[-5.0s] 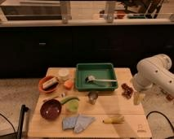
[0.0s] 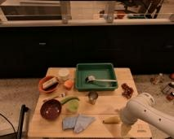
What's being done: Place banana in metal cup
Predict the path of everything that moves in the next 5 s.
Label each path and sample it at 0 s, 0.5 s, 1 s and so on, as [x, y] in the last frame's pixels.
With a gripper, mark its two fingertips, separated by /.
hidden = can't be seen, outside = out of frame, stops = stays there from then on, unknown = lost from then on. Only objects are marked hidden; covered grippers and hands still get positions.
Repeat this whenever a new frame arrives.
robot's right gripper: [123, 132]/[116, 111] [122, 134]/[115, 113] [123, 135]/[115, 114] [123, 136]/[116, 115] [124, 137]/[116, 116] [124, 137]/[116, 117] outside/[116, 118] outside/[116, 118] [123, 137]/[116, 115] [121, 133]/[114, 112] [118, 128]/[114, 117]

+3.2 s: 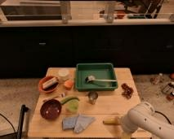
yellow banana: [114, 121] [114, 122] [114, 122] [114, 123] [113, 122] [111, 121] [109, 119] [107, 118] [105, 116] [104, 114] [102, 113]
robot's right gripper: outside/[116, 118] [123, 137]/[116, 116] [122, 135]/[115, 113] [120, 132]/[114, 113] [117, 126]/[115, 119] [118, 123]/[118, 122] [121, 123]/[121, 122] [122, 120]/[121, 119] [120, 117]/[119, 116] [116, 114]/[116, 113] [111, 113]/[111, 112]

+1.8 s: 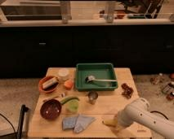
yellow banana: [113, 123] [112, 121] [110, 120] [108, 118] [106, 117] [104, 115] [102, 113] [101, 112] [99, 110] [97, 108] [95, 107]
white dish brush: [97, 80] [97, 80] [97, 81] [97, 81] [97, 81] [96, 82] [96, 82] [96, 82] stops
robot's right gripper: [118, 128]/[114, 117] [117, 123]/[116, 122] [120, 123]/[119, 122] [121, 121]/[121, 120] [120, 118]/[120, 117] [118, 116]/[118, 115] [114, 114]/[114, 112] [109, 112]/[108, 110] [105, 109]/[104, 108] [101, 108]/[100, 106] [98, 106]/[98, 104]

